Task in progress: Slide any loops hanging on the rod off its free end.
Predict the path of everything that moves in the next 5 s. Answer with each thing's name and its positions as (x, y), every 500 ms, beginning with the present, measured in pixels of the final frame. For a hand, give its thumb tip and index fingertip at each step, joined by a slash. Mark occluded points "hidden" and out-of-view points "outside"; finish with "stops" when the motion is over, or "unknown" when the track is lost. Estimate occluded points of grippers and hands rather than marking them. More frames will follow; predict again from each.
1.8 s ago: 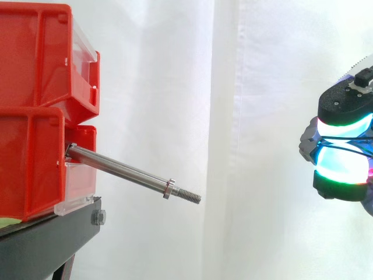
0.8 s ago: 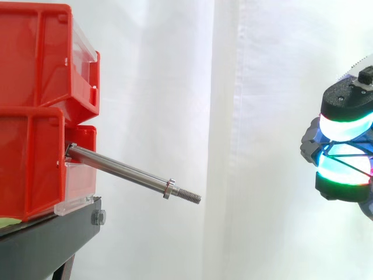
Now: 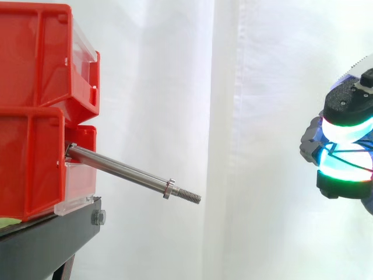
robot hand: (345, 139)/(346, 146) (351, 141)/(345, 147) (345, 137)/(345, 146) (344, 139)/(347, 145) (353, 141)/(346, 145) (348, 137)/(346, 145) (346, 137)/(346, 145) (346, 138)/(346, 146) (340, 136)/(344, 146) (338, 139)/(344, 148) (339, 140)/(345, 149)

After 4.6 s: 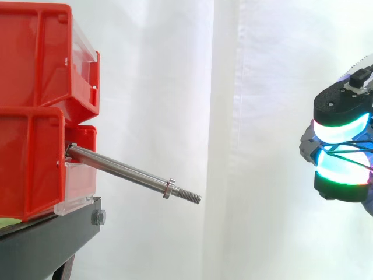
black rubber band: (349, 153) (350, 156) (351, 159) (350, 163) (350, 163) (350, 161) (349, 159) (348, 156) (348, 150) (347, 144) (347, 148)
robot hand: (337, 139)/(344, 149) (340, 141)/(345, 150) (342, 142)/(346, 150) (361, 143)/(344, 144) (362, 143)/(346, 143) (359, 140)/(346, 143) (355, 138)/(346, 142) (351, 136)/(345, 141) (346, 133)/(344, 141) (341, 131)/(343, 141) (345, 131)/(343, 141)

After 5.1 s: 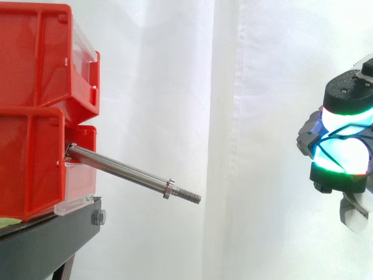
black rubber band: (347, 149) (347, 150) (347, 152) (347, 153) (350, 154) (352, 155) (341, 158) (323, 177) (338, 213) (371, 212) (359, 131)
robot hand: (346, 132)/(343, 141) (347, 132)/(343, 141) (352, 132)/(341, 137) (356, 132)/(340, 133) (357, 132)/(341, 133) (361, 135)/(343, 134) (353, 138)/(333, 136) (341, 159)/(316, 156) (351, 194)/(331, 190) (372, 191)/(364, 190) (370, 116)/(356, 120)

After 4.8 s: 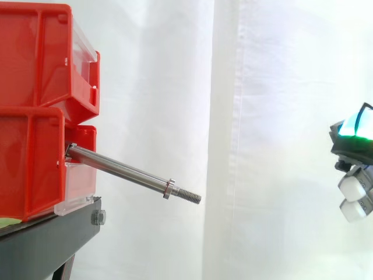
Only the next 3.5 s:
black rubber band: (368, 127) (344, 137) (346, 136) (350, 140) (353, 144) (356, 146) stops
robot hand: (372, 111)/(363, 114) (364, 124)/(346, 128) (368, 125)/(347, 125) (370, 128)/(350, 127) (371, 130)/(353, 128) stops

